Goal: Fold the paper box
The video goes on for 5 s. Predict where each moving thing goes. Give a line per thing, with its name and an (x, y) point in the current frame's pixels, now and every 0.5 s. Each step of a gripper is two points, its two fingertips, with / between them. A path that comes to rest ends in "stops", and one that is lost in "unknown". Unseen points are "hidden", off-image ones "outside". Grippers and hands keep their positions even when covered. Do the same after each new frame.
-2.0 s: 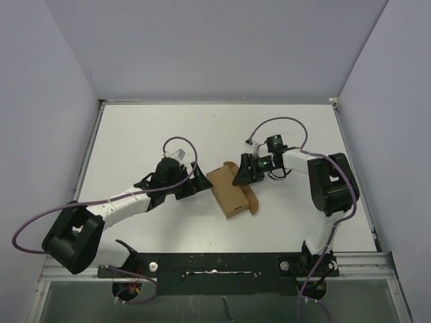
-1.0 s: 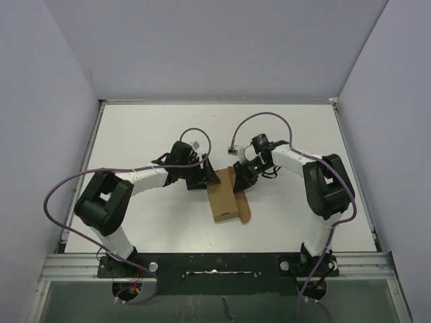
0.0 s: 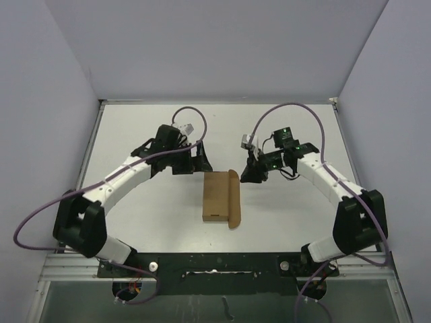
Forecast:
robot's left gripper: (193, 172)/(212, 170) (198, 189)/(215, 189) (201, 197)/(214, 196) stops
robot's right gripper: (240, 181)/(241, 178) (235, 196)/(234, 195) (230, 202)/(230, 200) (242, 196)/(241, 186) (240, 223)/(238, 220) (234, 211)/(233, 210) (235, 207)/(234, 205) (241, 227)/(233, 215) (237, 222)/(234, 217) (237, 215)/(237, 213) (237, 212)/(236, 211)

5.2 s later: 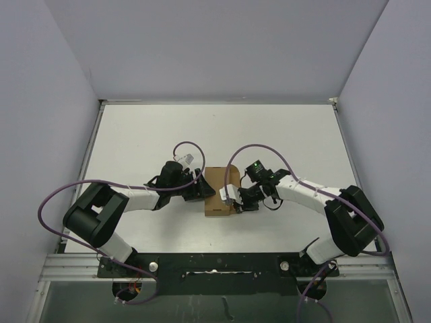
robot's left gripper: (204, 195)/(214, 193) (204, 195)/(214, 192) (201, 194)/(213, 191) (196, 195)/(209, 192) (192, 193)/(205, 191) (192, 213)/(194, 213) (200, 221)/(202, 220) (197, 209)/(199, 208) (196, 191)/(198, 190) (205, 167)/(208, 166) (191, 162)/(195, 160)
robot's right gripper: (236, 211)/(236, 210) (231, 211)/(231, 210) (232, 210)/(231, 207) (232, 210)/(231, 205) (236, 195)/(236, 190) (229, 161)/(230, 160) (220, 162)/(221, 161) (229, 171)/(229, 170) (247, 185)/(247, 184) (247, 201)/(247, 200) (244, 204)/(244, 202)

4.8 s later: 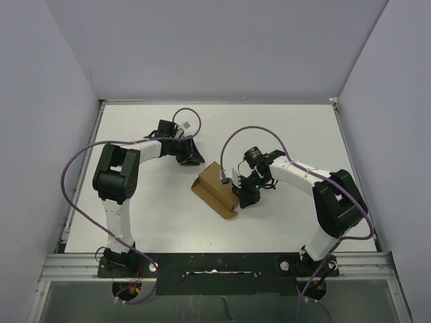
robot's left gripper: (200, 163)/(204, 161) (186, 170)/(191, 168) (183, 189)/(188, 188) (183, 187)/(188, 186) (188, 183)/(193, 183) (187, 184)/(191, 185) (189, 183)/(193, 184) (192, 181)/(193, 181) stops
robot's right gripper: (241, 207)/(241, 205) (239, 183)/(240, 178) (226, 184)/(227, 180) stops

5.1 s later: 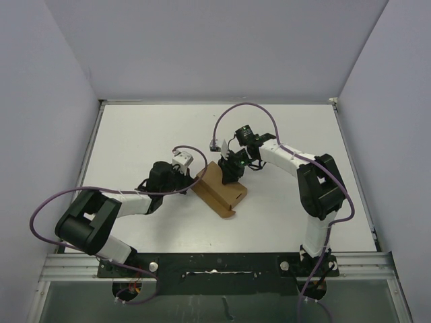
robot's left gripper: (193, 179)/(194, 180) (195, 174)/(195, 175) (189, 173)/(193, 175) (178, 185)/(184, 185) (180, 174)/(187, 174) (194, 162)/(201, 163) (198, 174)/(204, 174) (197, 189)/(205, 189) (194, 173)/(202, 173) (183, 190)/(190, 190) (184, 207)/(190, 205)
robot's right gripper: (223, 183)/(224, 180) (222, 183)/(223, 179) (221, 183)/(222, 180) (223, 184)/(224, 180) (233, 180)/(234, 175) (248, 200)/(247, 199) (247, 188)/(247, 186) (245, 175)/(245, 173) (253, 173)/(254, 170) (219, 183)/(219, 178) (221, 186)/(221, 184)

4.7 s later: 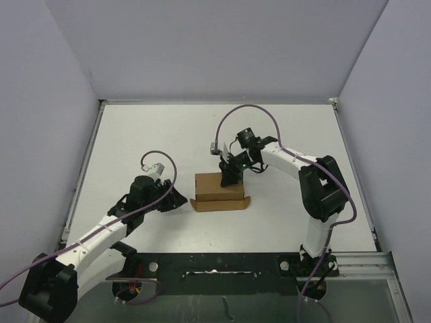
brown cardboard box: (220, 192) (218, 193) (215, 195) (210, 196) (206, 195) (204, 194) (203, 193) (203, 192) stops
robot's left gripper: (181, 201)/(186, 199) (185, 210)/(191, 208) (187, 205)/(190, 204) (184, 205)/(185, 205) (177, 204)/(179, 204) (177, 204)/(178, 204) (178, 203)/(179, 203) (177, 201)/(179, 201) (175, 197)/(177, 197) (175, 194)/(176, 194) (175, 191)/(176, 191)
robot's right gripper: (221, 186)/(221, 183) (221, 186)/(221, 184) (215, 189)/(215, 188) (211, 190)/(211, 188) (203, 188)/(205, 186) (201, 186)/(203, 184) stops

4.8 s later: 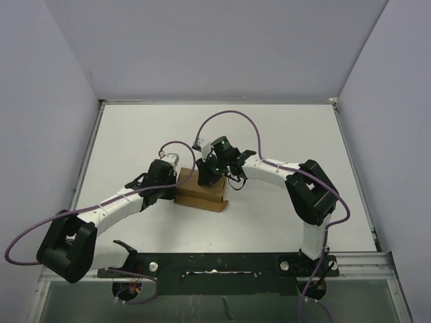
brown cardboard box: (201, 190) (204, 189) (206, 189) (214, 190) (233, 192) (262, 193) (265, 193) (258, 189) (245, 188) (242, 191) (242, 191)
robot's left gripper: (175, 191)/(176, 191) (172, 186)/(176, 186) (162, 191)/(172, 189) (174, 176)/(175, 176) (206, 189)/(208, 189) (248, 208)/(250, 209) (221, 168)/(229, 170) (236, 173)/(243, 175) (223, 190)/(232, 192) (217, 179)/(229, 182) (222, 183)/(234, 185)
robot's right gripper: (199, 184)/(200, 182) (199, 183)/(201, 182) (202, 183)/(204, 181) (236, 170)/(236, 168) (258, 173)/(258, 172) (271, 187)/(274, 166) (276, 194)/(277, 193) (269, 190)/(269, 189) (262, 183)/(263, 175) (268, 201)/(266, 185) (261, 219)/(256, 203)

